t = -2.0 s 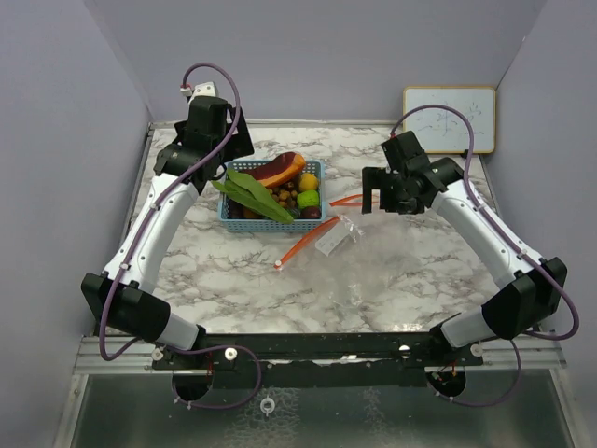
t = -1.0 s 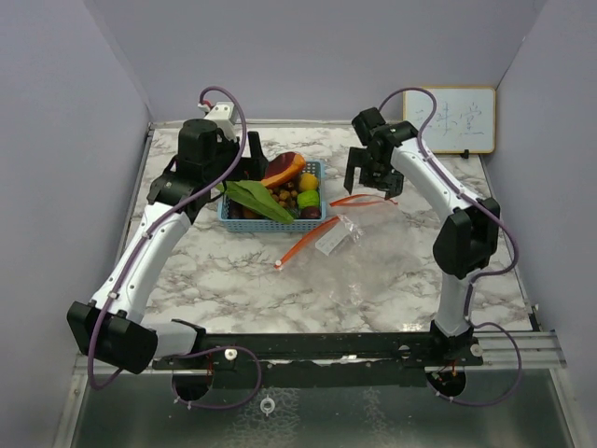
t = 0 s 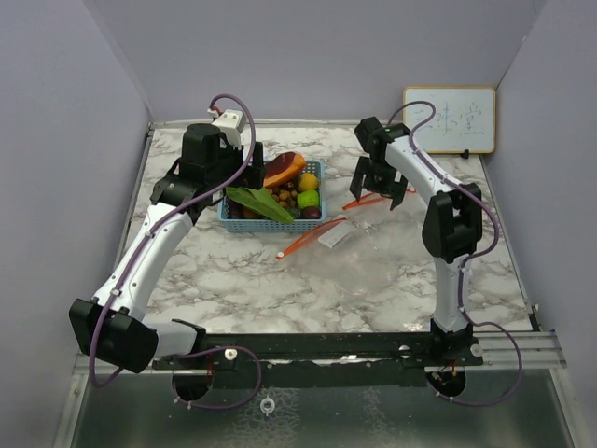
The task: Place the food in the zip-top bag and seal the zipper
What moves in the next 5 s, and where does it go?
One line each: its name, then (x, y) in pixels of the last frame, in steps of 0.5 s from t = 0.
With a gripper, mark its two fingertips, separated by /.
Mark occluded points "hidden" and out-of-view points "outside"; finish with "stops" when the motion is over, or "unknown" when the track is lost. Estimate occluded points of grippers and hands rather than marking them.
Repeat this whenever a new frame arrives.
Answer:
clear zip-top bag with orange zipper: (386, 231) (396, 230) (407, 229) (409, 229) (409, 229) (409, 228) (409, 225) (384, 189) (377, 187) (373, 182) (333, 178)
robot's left gripper: (234, 165)/(267, 171) (235, 170)/(267, 177) (241, 164)/(272, 170) (258, 162)/(286, 168) (260, 166)/(287, 172) (262, 170)/(289, 175) (264, 160)/(290, 166) (310, 150)/(328, 151) (340, 160)/(358, 163) (344, 164)/(345, 164) (297, 142)/(297, 142)
robot's right gripper: (361, 200)/(392, 208) (375, 215)/(393, 218) (394, 201)/(396, 201) (380, 187)/(410, 196) (392, 196)/(421, 206) (392, 201)/(419, 210) (404, 204)/(405, 204) (379, 156)/(380, 156) (363, 160)/(364, 160) (359, 155)/(360, 155) (374, 136)/(376, 136)

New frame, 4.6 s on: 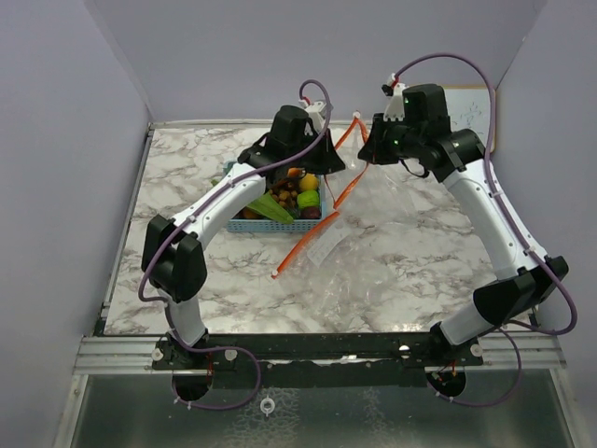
clear zip-top bag with orange zipper: (372, 182) (323, 177) (273, 171) (238, 162) hidden hidden (238, 177) (279, 186) (289, 189) stops
clear zip-top bag with white label: (336, 267) (336, 267) (336, 267) (336, 267) (336, 267) (343, 271) (362, 282) stops
blue basket of fruit: (272, 197) (272, 197) (272, 197) (272, 197) (272, 197) (297, 195) (359, 189) (370, 189) stops
green leafy vegetable: (252, 195) (252, 195) (252, 195) (252, 195) (252, 195) (277, 191) (339, 179) (348, 176) stops
robot's left gripper: (344, 166)/(344, 166) (284, 135)/(284, 135) (238, 138)/(238, 138) (189, 122)/(189, 122) (171, 141)/(171, 141) (174, 142)/(174, 142) (213, 149)/(213, 149) (260, 174)/(260, 174) (268, 174)/(268, 174) stops
robot's right gripper: (359, 155)/(361, 155) (368, 140)/(369, 140) (314, 144)/(328, 140) (322, 159)/(341, 157) (321, 184)/(339, 182) (331, 191)/(348, 189) (403, 212)/(422, 213) (405, 201)/(429, 204) (391, 170)/(416, 174) (338, 168)/(363, 167) (340, 175)/(361, 173)

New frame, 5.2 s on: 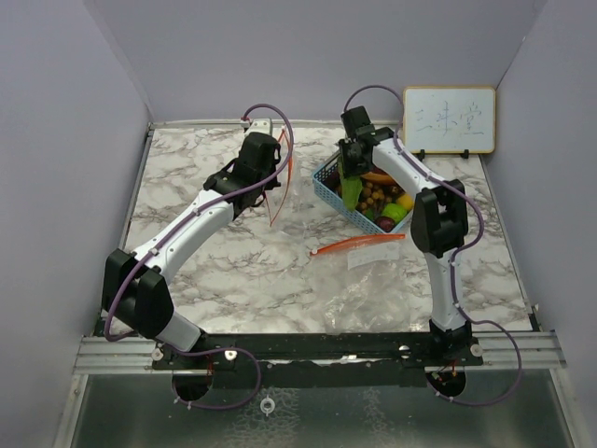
clear zip-top bag with orange zipper: (290, 189) (302, 189) (314, 189) (312, 189) (309, 189) (301, 185) (293, 182) (297, 181) (301, 176) (294, 174) (287, 182)
green leafy vegetable: (351, 175) (347, 138) (343, 101) (329, 104) (314, 108) (316, 103) (320, 97) (314, 112) (312, 129) (312, 139) (312, 146)
robot's left gripper: (270, 174)/(270, 174) (280, 168)/(280, 168) (304, 172)/(304, 172) (316, 172)/(316, 172) (301, 164)/(301, 164) (300, 168)/(300, 168) (300, 163)/(300, 163) (303, 155)/(303, 155) (305, 155)/(305, 155) (309, 138)/(309, 138) (306, 139)/(306, 139)
robot's right gripper: (348, 175)/(354, 175) (347, 140)/(349, 140) (339, 99)/(340, 99) (312, 88)/(314, 88) (317, 109)/(319, 109) (321, 92)/(324, 91) (320, 90)/(323, 90) (305, 121)/(307, 120) (308, 108)/(310, 108) (317, 141)/(319, 140) (307, 136)/(310, 136)

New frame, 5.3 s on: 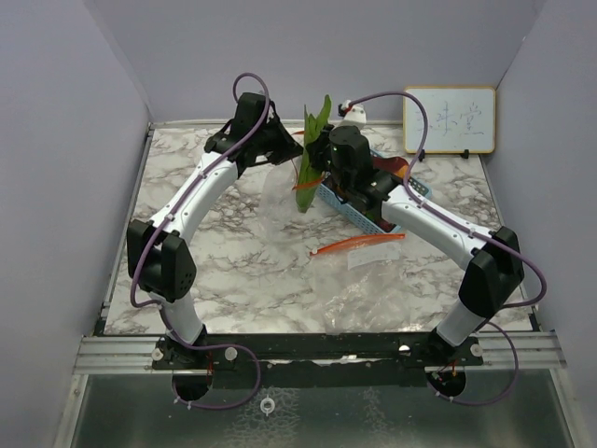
clear zip-top bag with orange zipper: (285, 189) (290, 188) (295, 187) (290, 187) (285, 187) (281, 186) (284, 186) (284, 185) (281, 160) (279, 141) (278, 133)
green leafy vegetable: (312, 152) (325, 149) (338, 146) (332, 150) (324, 155) (316, 159) (317, 154) (324, 146) (324, 134) (332, 117) (331, 117)
robot's left gripper: (305, 150)/(305, 150) (311, 134)/(311, 134) (302, 146)/(302, 146) (315, 134)/(315, 134) (313, 151)/(313, 151) (313, 136)/(313, 136) (311, 141)/(311, 141) (313, 138)/(313, 138) (323, 123)/(323, 123) stops
robot's right gripper: (308, 146)/(310, 146) (309, 149)/(312, 149) (331, 144)/(333, 145) (323, 149)/(325, 150) (328, 137)/(330, 138) (316, 159)/(319, 160) (324, 129)/(326, 130) (327, 140)/(329, 141) (329, 116)/(331, 117) (329, 112)/(331, 113) (324, 113)/(326, 115)

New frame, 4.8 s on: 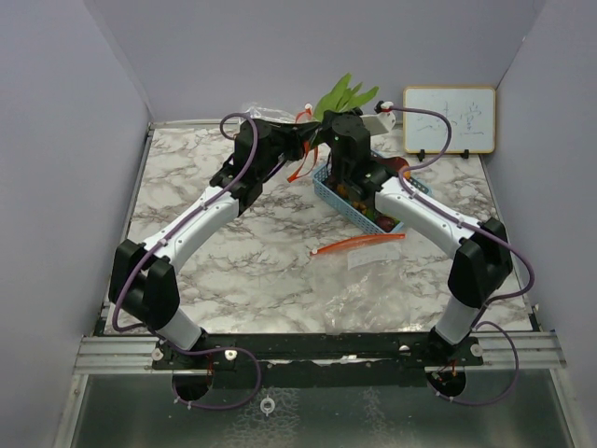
clear zip-top bag with orange zipper: (278, 136) (279, 128) (281, 120) (280, 120) (287, 132) (303, 155) (323, 193) (326, 222) (318, 219) (304, 205) (306, 202)
green leafy vegetable: (334, 115) (327, 120) (320, 125) (326, 119) (334, 121) (342, 136) (371, 135) (374, 133) (356, 145) (344, 138) (343, 137)
robot's left gripper: (320, 124)/(320, 124) (319, 115)/(319, 115) (332, 89)/(332, 89) (329, 102)/(329, 102) (326, 116)/(326, 116) (341, 125)/(341, 125) (342, 144)/(342, 144) (331, 184)/(331, 184) (323, 174)/(323, 174) (329, 171)/(329, 171) (331, 163)/(331, 163)
robot's right gripper: (327, 113)/(328, 115) (321, 110)/(322, 111) (293, 130)/(294, 132) (315, 120)/(317, 122) (328, 112)/(329, 114) (329, 139)/(332, 140) (383, 136)/(386, 136) (380, 116)/(383, 116) (361, 137)/(364, 138) (342, 142)/(345, 143) (336, 130)/(338, 131)

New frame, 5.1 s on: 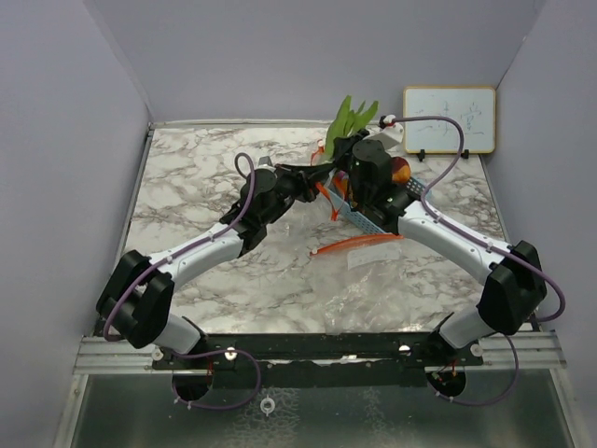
clear zip-top bag with orange zipper: (309, 203) (319, 206) (328, 208) (330, 202) (331, 195) (333, 189) (334, 183) (336, 176) (337, 170) (339, 163) (340, 157)
green leafy vegetable: (343, 138) (348, 148) (353, 155) (353, 159) (354, 163) (354, 168) (355, 172) (355, 176) (356, 180) (357, 184) (357, 188)
robot's left gripper: (334, 164)/(334, 164) (336, 158)/(336, 158) (343, 155)/(343, 155) (343, 137)/(343, 137) (345, 133)/(345, 133) (348, 124)/(348, 124) (348, 123)/(348, 123) (349, 131)/(349, 131) (352, 133)/(352, 133) stops
robot's right gripper: (336, 140)/(338, 141) (339, 158)/(341, 159) (346, 158)/(351, 159) (343, 141)/(368, 143) (394, 169)/(416, 176) (379, 194)/(394, 200) (353, 179)/(361, 184) (354, 172)/(361, 177) (356, 176)/(362, 180) (361, 188)/(366, 191) (363, 194)/(370, 197)

